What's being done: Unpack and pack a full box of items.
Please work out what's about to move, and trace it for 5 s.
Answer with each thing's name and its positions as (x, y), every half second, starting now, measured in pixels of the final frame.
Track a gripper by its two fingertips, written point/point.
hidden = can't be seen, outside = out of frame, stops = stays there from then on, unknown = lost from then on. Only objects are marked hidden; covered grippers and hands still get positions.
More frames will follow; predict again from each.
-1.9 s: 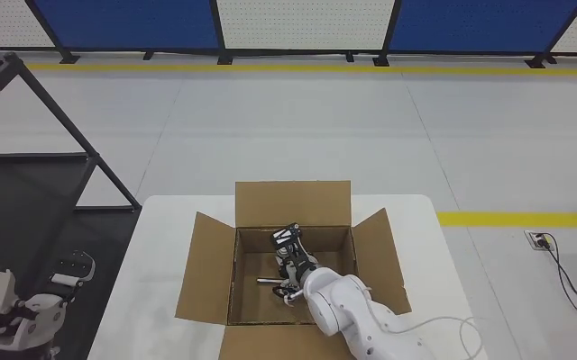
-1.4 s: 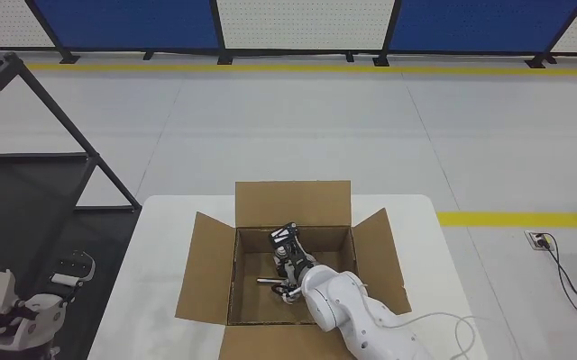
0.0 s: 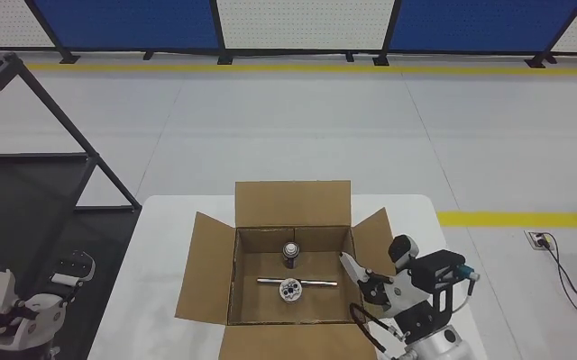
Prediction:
robot's left gripper: (82, 253)/outside (96, 252)/(23, 264) (132, 267)/(74, 255) (143, 275)/(94, 258) (157, 282)/(110, 258) (164, 277)/(129, 252) (192, 273)/(172, 248) (225, 278)/(212, 250) (229, 279)/(217, 251) (258, 280)/(262, 245) (268, 280)/(277, 245)
robot's right gripper: (338, 257)/(398, 238) (355, 247)/(408, 234) (437, 223)/(454, 240) (418, 235)/(432, 252) (386, 259)/(393, 268) (367, 262)/(373, 268) (321, 272)/(335, 278) (304, 269)/(323, 278) (304, 268)/(323, 278) (290, 267)/(308, 278) (296, 251)/(311, 267)

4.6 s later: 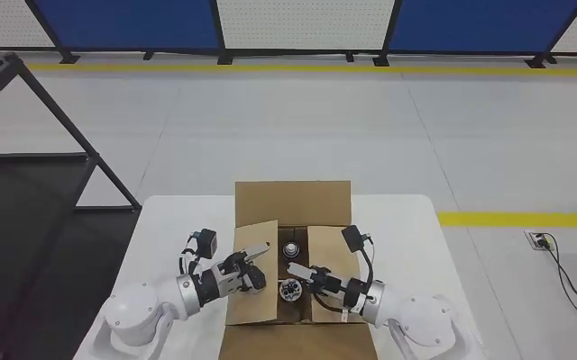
robot's left gripper: (261, 278)/(267, 242) (269, 281)/(280, 245) (268, 280)/(281, 243) (267, 283)/(282, 245) (270, 280)/(283, 243) (267, 277)/(271, 245) (213, 273)/(188, 254) (196, 281)/(168, 267) (181, 261)/(152, 239) (153, 244)/(118, 217) (139, 237)/(106, 204)
robot's right gripper: (289, 265)/(306, 276) (298, 250)/(313, 267) (297, 253)/(316, 274) (294, 257)/(314, 277) (296, 259)/(313, 276) (301, 271)/(309, 278) (340, 319)/(337, 307) (339, 322)/(335, 308) (404, 352)/(402, 332) outside outside/(346, 350)

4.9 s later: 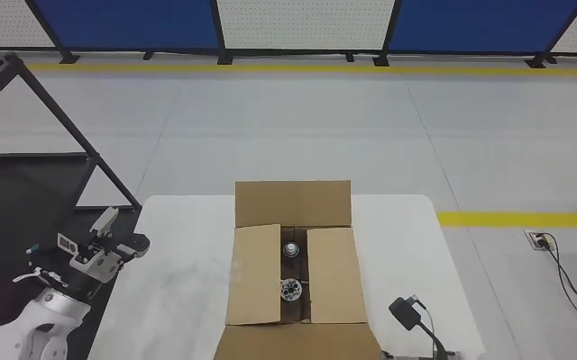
cardboard box: (296, 274) (295, 269) (295, 264) (295, 262) (295, 262) (295, 262) (295, 262) (295, 262) (295, 262) (295, 268) (295, 275)
robot's left gripper: (143, 239)/(111, 207) (141, 223)/(107, 188) (150, 232)/(126, 195) (150, 237)/(129, 199) (175, 206)/(163, 169) (182, 209)/(174, 172) (194, 200)/(196, 164) (220, 192)/(234, 164) (238, 189)/(249, 162) (239, 193)/(241, 168) (250, 221)/(256, 203)
robot's right gripper: outside/(354, 358) (323, 325)/(330, 303) (301, 292)/(320, 290) (302, 301)/(320, 293) (299, 298)/(318, 290) (301, 301)/(321, 292) (300, 301)/(320, 294) (299, 309)/(319, 302) (292, 304)/(314, 301) (285, 292)/(310, 293) (301, 266)/(321, 280)

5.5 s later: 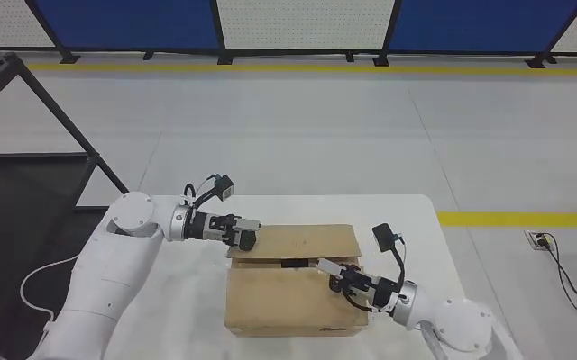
robot's left gripper: (253, 240)/(259, 224) (252, 250)/(262, 234) (251, 250)/(261, 234) (249, 245)/(257, 228) (234, 225)/(233, 202) (219, 212)/(212, 185) (219, 210)/(211, 184) (202, 218)/(173, 203) (185, 254)/(138, 248) (187, 258)/(142, 251) (196, 300)/(161, 289)
robot's right gripper: (318, 260)/(333, 276) (326, 250)/(337, 267) (333, 245)/(343, 267) (331, 245)/(340, 268) (342, 242)/(348, 266) stops

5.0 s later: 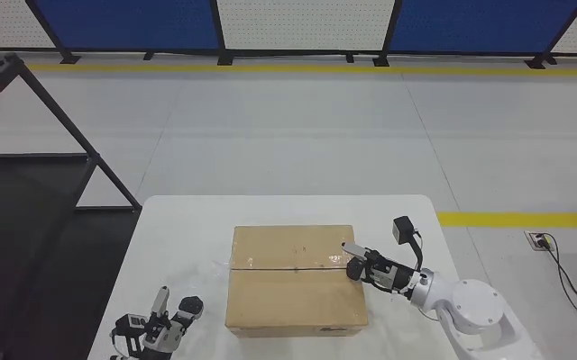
clear tape strip: (219, 267) (215, 266) (210, 265) (197, 260) (192, 253) (191, 254) (190, 255) (191, 252) (190, 250) (197, 249) (201, 256)
robot's left gripper: (196, 300)/(161, 289) (206, 275)/(175, 253) (185, 256)/(144, 243) (156, 249)/(103, 247) (145, 234)/(92, 228) (145, 244)/(92, 238) (141, 239)/(88, 233) (145, 229)/(97, 222) (136, 225)/(108, 221) (153, 215)/(137, 211) (162, 218)/(145, 216)

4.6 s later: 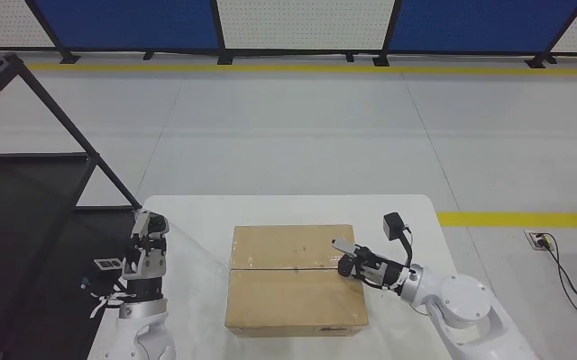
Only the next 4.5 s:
clear tape strip: (198, 248) (202, 257) (215, 272) stops
robot's left gripper: (153, 213)/(142, 211) (160, 218)/(143, 216) (194, 276)/(163, 264) (214, 304)/(184, 289) (166, 288)/(115, 291) (204, 313)/(169, 309) (213, 311)/(186, 297) (202, 296)/(168, 282) (188, 302)/(149, 294) (222, 308)/(194, 292)

